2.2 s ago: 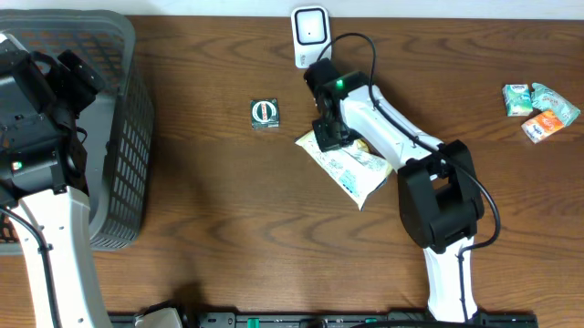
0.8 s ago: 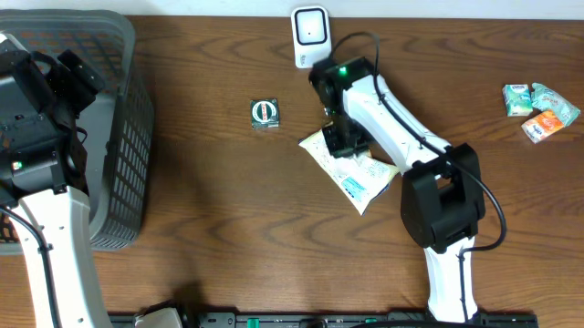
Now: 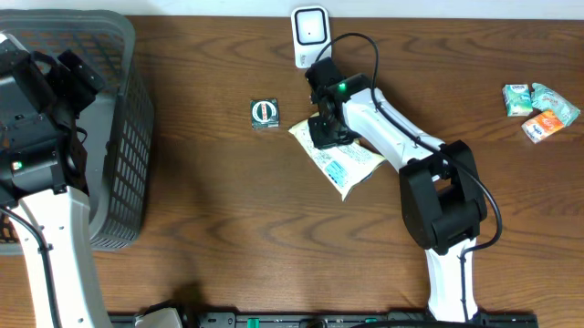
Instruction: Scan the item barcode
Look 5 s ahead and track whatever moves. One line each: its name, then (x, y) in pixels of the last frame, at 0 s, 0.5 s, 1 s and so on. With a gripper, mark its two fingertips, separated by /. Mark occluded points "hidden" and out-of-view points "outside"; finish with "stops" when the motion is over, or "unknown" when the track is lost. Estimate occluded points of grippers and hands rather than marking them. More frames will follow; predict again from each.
white and yellow snack bag: (339, 155) (338, 155) (338, 154) (336, 152) (330, 142) (328, 141) (328, 142) stops
robot's right gripper: (324, 141)/(329, 141) (333, 117)/(359, 114) (348, 149)/(348, 149) (319, 180)/(319, 180) (357, 167)/(357, 167) (369, 141)/(369, 141) (355, 161)/(355, 161) (359, 113)/(364, 114) (331, 124)/(347, 125) (334, 151)/(334, 151) (361, 142)/(361, 142)

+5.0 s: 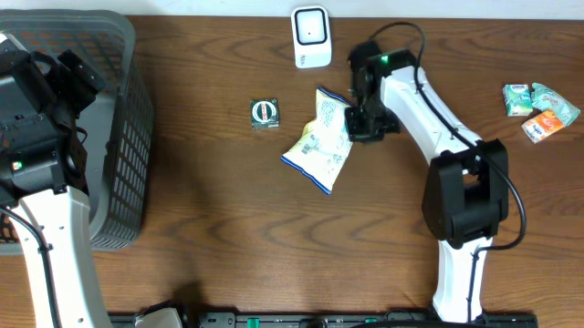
white and yellow snack bag: (324, 142) (322, 145) (324, 152) (325, 154) (324, 153) (324, 154) (323, 157) (323, 161) stops
robot's right gripper: (361, 142)/(361, 142) (303, 156)/(307, 155) (324, 194)/(324, 194) (320, 143)/(327, 141) (316, 132)/(318, 131) (322, 136)/(328, 134) (311, 178)/(318, 176) (301, 155)/(313, 150) (297, 149)/(307, 145) (307, 136)/(326, 130) (306, 112)/(326, 106)

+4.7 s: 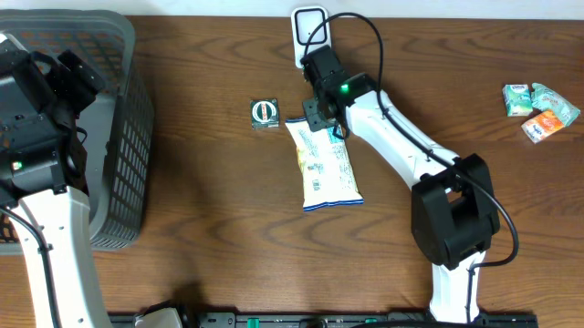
white and yellow snack bag: (323, 163) (323, 163) (328, 183) (327, 197) (323, 203) (324, 202) (326, 200) (345, 190) (394, 168) (404, 163) (404, 163)
robot's right gripper: (314, 114)/(333, 109) (304, 117)/(323, 110) (331, 131)/(347, 127) (355, 169)/(376, 163) (343, 169)/(343, 169) (281, 217)/(281, 217) (281, 244)/(281, 244) (311, 214)/(311, 213) (365, 139)/(378, 138) (400, 169)/(400, 169) (416, 202)/(416, 202)

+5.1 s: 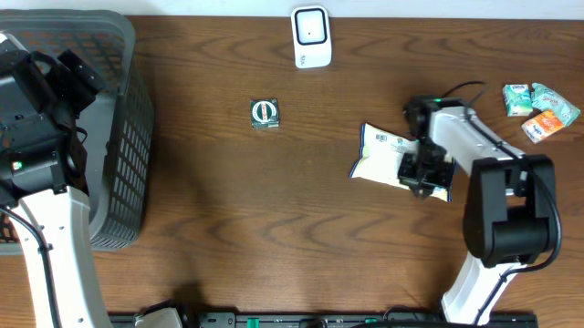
white and yellow snack bag: (404, 163) (385, 156) (365, 148) (349, 142) (345, 141) (341, 140) (345, 118) (344, 64) (339, 71) (345, 79) (372, 88)
robot's right gripper: (421, 195)/(422, 196) (408, 154)/(414, 157) (378, 149)/(389, 154) (369, 124)/(402, 142) (345, 128)/(374, 144) (351, 135)/(351, 135) (356, 109)/(356, 109) (353, 53)/(353, 53) (348, 59)/(348, 59) (350, 68)/(350, 68) (381, 88)/(381, 88)

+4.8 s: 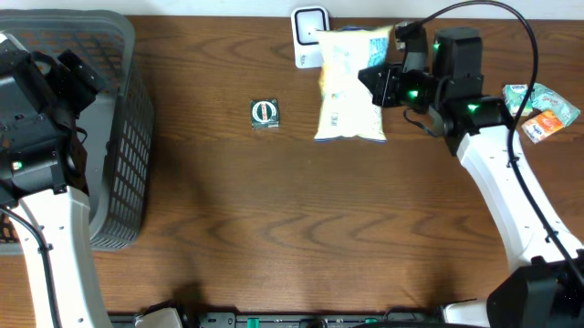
white and yellow snack bag: (352, 85) (403, 92) (440, 102) (426, 123) (426, 143) (424, 144) (424, 141) (425, 135) (426, 128) (406, 115) (370, 134)
robot's right gripper: (365, 75)/(365, 75) (415, 102)/(416, 102) (443, 100)/(443, 99) (416, 121)/(427, 117) (363, 140)/(381, 132) (405, 124)/(436, 128) (433, 127)/(463, 137) (427, 140)/(427, 140) (430, 128)/(431, 128) (415, 122)/(415, 122) (346, 152)/(363, 141)

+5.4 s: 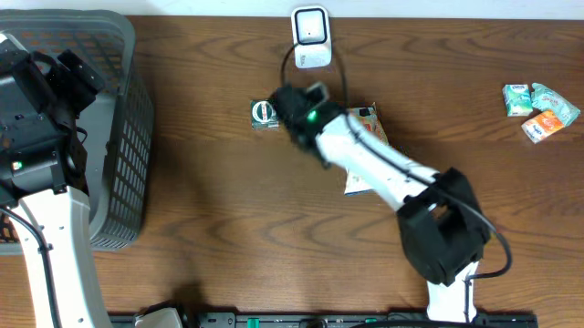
white and yellow snack bag: (363, 150) (358, 154) (352, 159) (352, 159) (351, 159) (350, 159) (344, 153) (336, 112) (318, 39) (303, 22) (313, 30)
robot's right gripper: (332, 133)/(347, 126) (364, 129)/(364, 129) (347, 145)/(347, 145) (345, 153)/(345, 153) (336, 167)/(336, 166) (364, 134)/(400, 133) (348, 164)/(365, 165) (338, 137)/(338, 137) (324, 13)/(324, 13) (301, 46)/(301, 46) (310, 39)/(310, 39)

